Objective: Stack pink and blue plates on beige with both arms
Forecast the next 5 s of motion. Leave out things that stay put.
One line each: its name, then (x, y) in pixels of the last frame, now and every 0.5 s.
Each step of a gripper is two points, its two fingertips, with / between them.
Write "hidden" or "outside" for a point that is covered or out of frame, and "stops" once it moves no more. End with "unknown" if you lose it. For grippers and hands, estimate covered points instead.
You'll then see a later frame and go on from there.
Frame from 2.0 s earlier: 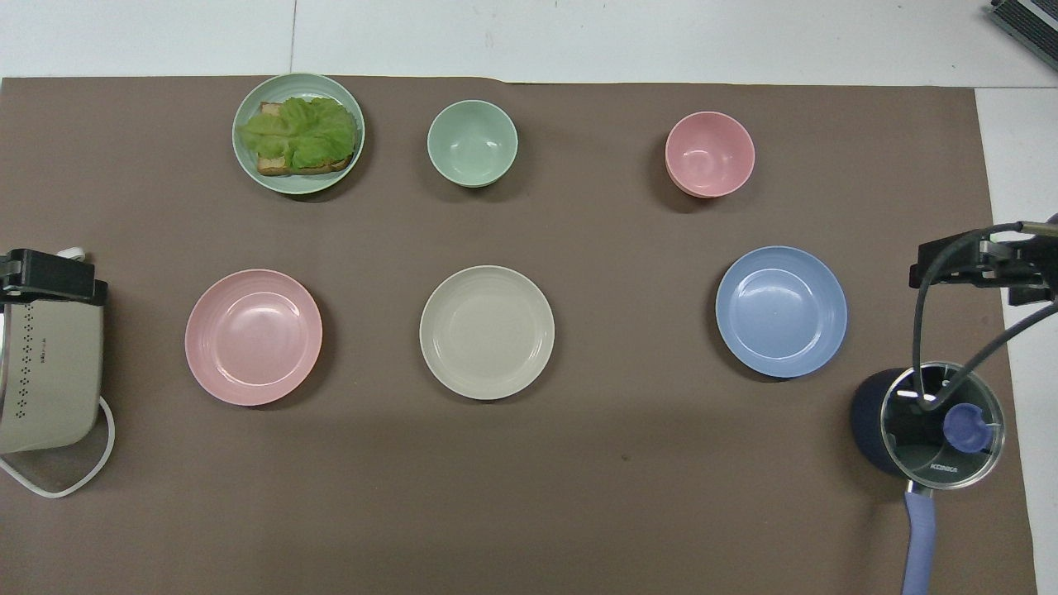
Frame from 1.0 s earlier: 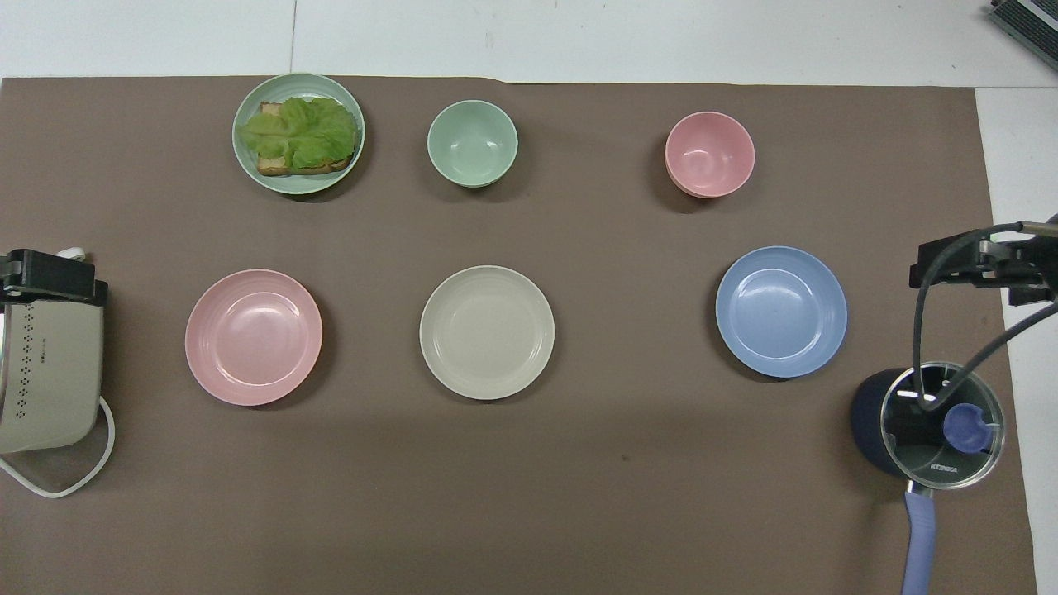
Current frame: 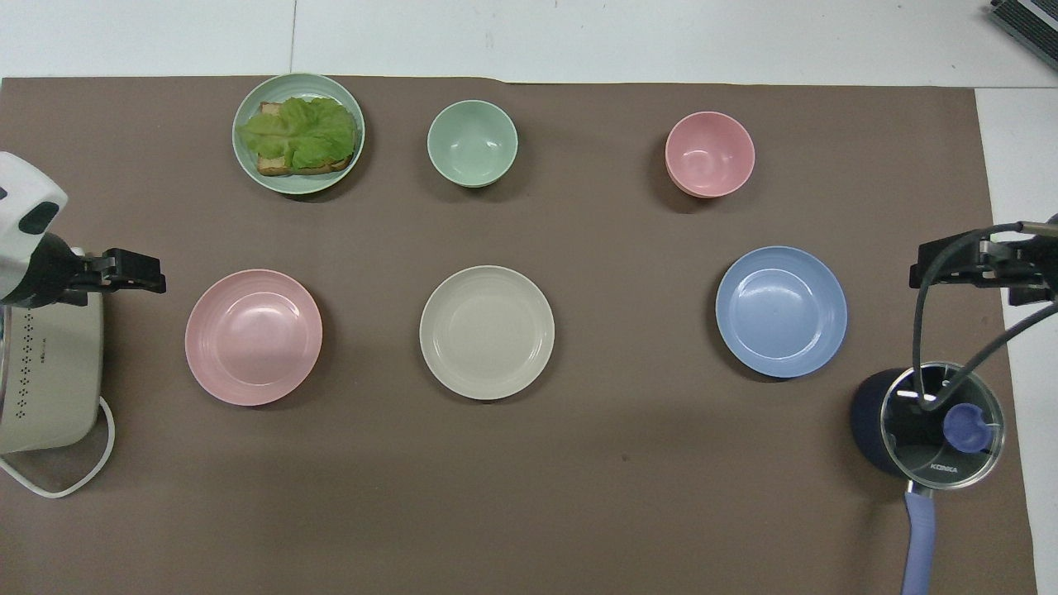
pink plate: (253, 337) (253, 337) (253, 337) (253, 332) (255, 319) (251, 289) (396, 288) (464, 312) (471, 323) (478, 331) (479, 332)
robot's left gripper: (156, 282)/(81, 295) (206, 315)/(144, 328) (221, 330)/(162, 340) (213, 329)/(168, 336) (184, 322)/(181, 323) (175, 294)/(172, 294) (319, 299)/(316, 300) (398, 325)/(396, 325) (404, 334)/(401, 335) (414, 341)/(411, 342) (413, 340)/(411, 341)

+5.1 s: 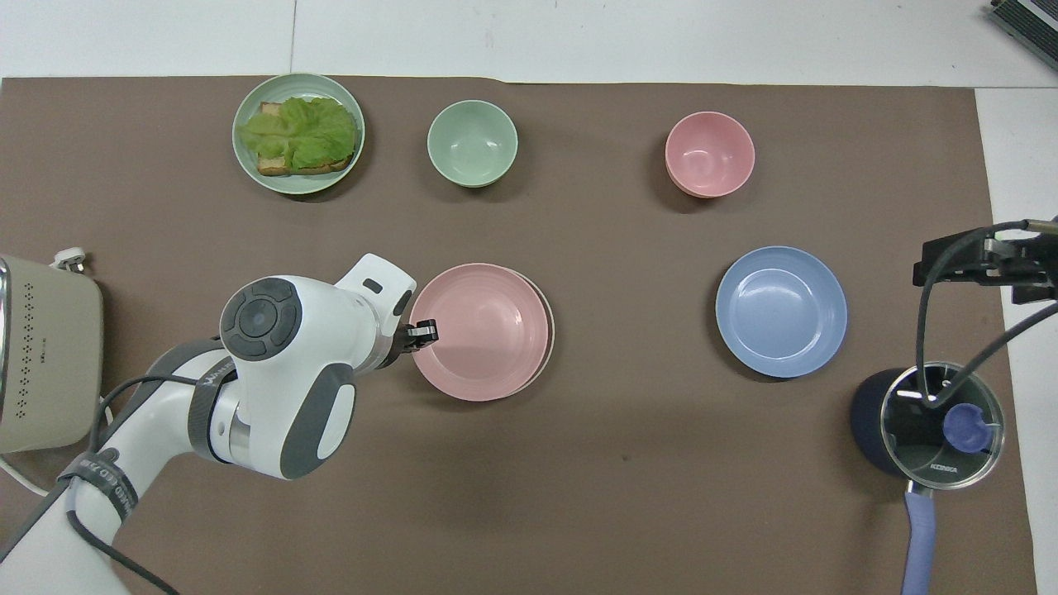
blue plate: (780, 311) (780, 311) (780, 311) (780, 311) (780, 311) (780, 311) (781, 310) (785, 305) (746, 306) (650, 297) (541, 295)
robot's left gripper: (414, 340)/(410, 341) (432, 333)/(385, 345) (348, 284)/(284, 303) (248, 293)/(175, 302) (152, 299)/(65, 299) (132, 301)/(40, 300) (98, 304)/outside stops
robot's right gripper: (1015, 291)/(922, 275) (1016, 287)/(923, 271) (1035, 255)/(945, 239) (980, 238)/(905, 226) (906, 285)/(843, 275) (880, 301)/(821, 293) (869, 305)/(828, 299) (851, 314)/(846, 314) (823, 313)/(821, 312) (726, 304)/(724, 303) (601, 304)/(598, 303)

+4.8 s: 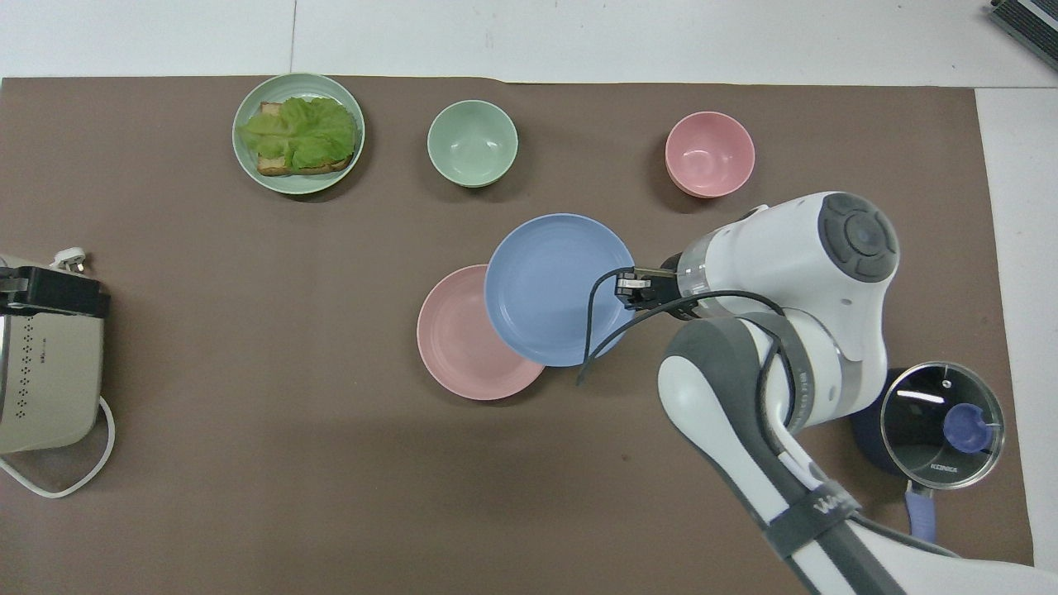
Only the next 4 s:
blue plate: (560, 289) (505, 307) (488, 332) stops
robot's right gripper: (633, 303)/(631, 302) (575, 320)/(573, 319) (559, 342)/(557, 342) (549, 343)/(546, 342) (558, 344)/(539, 341) (591, 330)/(536, 320) (724, 283)/(660, 273) (953, 258)/(868, 245) (1028, 272)/(934, 258)

